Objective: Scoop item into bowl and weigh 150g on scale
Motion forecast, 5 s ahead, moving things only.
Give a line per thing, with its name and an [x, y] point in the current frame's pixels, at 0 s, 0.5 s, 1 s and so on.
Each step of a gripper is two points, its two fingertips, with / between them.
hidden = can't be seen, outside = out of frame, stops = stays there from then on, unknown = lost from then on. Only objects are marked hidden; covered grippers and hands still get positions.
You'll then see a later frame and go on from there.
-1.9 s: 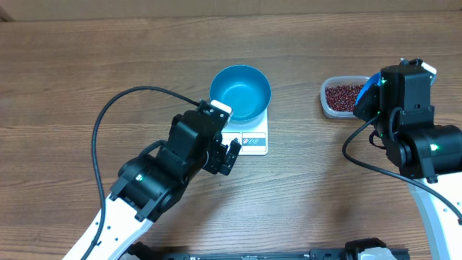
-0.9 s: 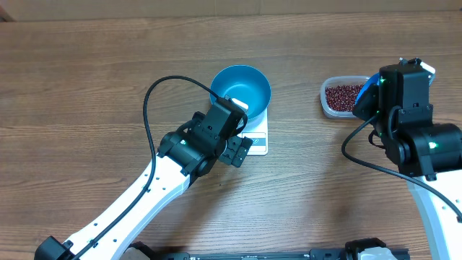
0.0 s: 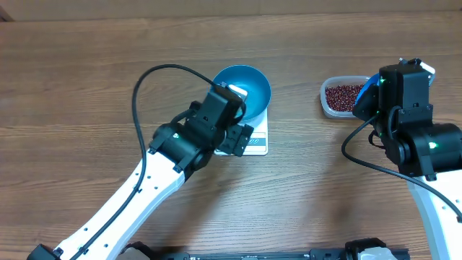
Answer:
blue plastic scoop: [373, 91] [373, 91] hidden hidden hidden hidden hidden [342, 100] [347, 97] [350, 97] [356, 96]
robot's left gripper: [208, 114]/[243, 131] [197, 110]/[234, 122] stops
robot's right gripper: [376, 98]/[376, 98] [376, 98]/[376, 98] [365, 95]/[365, 95] [363, 83]/[363, 83] [357, 87]/[357, 87] [357, 89]/[357, 89] [344, 96]/[344, 96] [332, 99]/[332, 99] [343, 96]/[343, 96] [355, 98]/[355, 98] [366, 99]/[366, 99]

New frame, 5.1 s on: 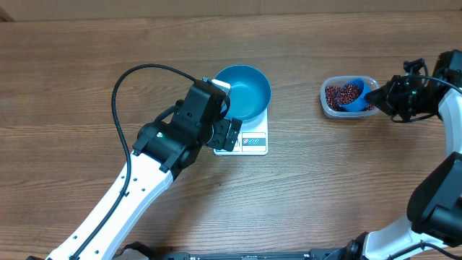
blue plastic scoop: [357, 95] [361, 92] [358, 83] [356, 74] [335, 69] [290, 65] [256, 72] [248, 80] [245, 84] [240, 84] [245, 78]
robot's right gripper: [367, 98]/[367, 98] [375, 96]/[375, 96] [375, 89]/[375, 89] [375, 83]/[375, 83] [356, 79]/[356, 79] [312, 70]/[312, 70] [275, 76]/[275, 76] [262, 80]/[263, 80] [258, 84]/[258, 84] [247, 89]/[247, 89] [253, 85]/[253, 85]

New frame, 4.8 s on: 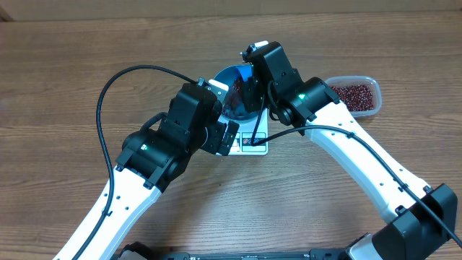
blue plastic scoop: [244, 79] [246, 75] [245, 74] [257, 68] [269, 63] [276, 59] hidden hidden [354, 100] [348, 100] [343, 99]
robot's right gripper: [251, 86]/[251, 86] [254, 84]/[254, 84] [254, 84]/[254, 84] [254, 84]/[254, 84] [258, 80]/[258, 80] [317, 75]/[317, 75] [356, 86]/[356, 86] [348, 96]/[348, 96] [354, 94]/[354, 94] [344, 96]/[344, 96] [336, 96]/[336, 96]

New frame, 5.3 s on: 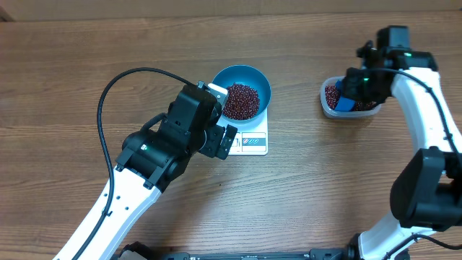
blue plastic scoop: [346, 97] [349, 94] [354, 91] [351, 87] [324, 80] [290, 74] [256, 67] [250, 68] [248, 69] [246, 67] [240, 65]
robot's right gripper: [344, 93]/[344, 93] [357, 95]/[357, 95] [369, 92]/[369, 92] [370, 90]/[370, 90] [329, 85]/[329, 85] [282, 70]/[282, 70] [269, 69]/[269, 69] [257, 75]/[257, 75] [262, 73]/[262, 73] [260, 73]/[260, 73] [254, 74]/[254, 74]

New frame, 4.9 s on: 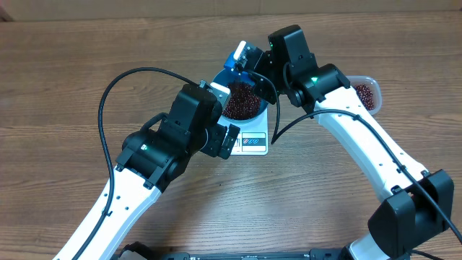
blue plastic scoop: [240, 65] [244, 64] [302, 48] [316, 65] [331, 82] [346, 99] [352, 96] [345, 93] [351, 76] [319, 68] [263, 66]
robot's right gripper: [253, 74]/[253, 74] [257, 74]/[257, 74] [312, 63]/[312, 63] [355, 78]/[355, 78] [345, 93]/[345, 93] [344, 97]/[344, 97] [361, 99]/[361, 99] [357, 96]/[357, 96] [370, 78]/[370, 78] [329, 72]/[329, 72] [274, 74]/[274, 74]

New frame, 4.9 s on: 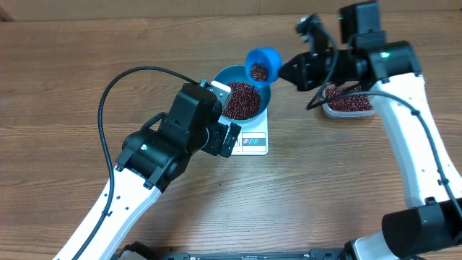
blue plastic scoop: [265, 67] [256, 63] [260, 60] [264, 57] [263, 57] [259, 59] [254, 62] stops
robot's right gripper: [281, 73]/[281, 73] [268, 72]/[268, 72] [272, 69]/[272, 69] [273, 68]/[274, 68] [274, 68]/[274, 68] [268, 71]/[268, 71] [265, 73]/[265, 73] stops

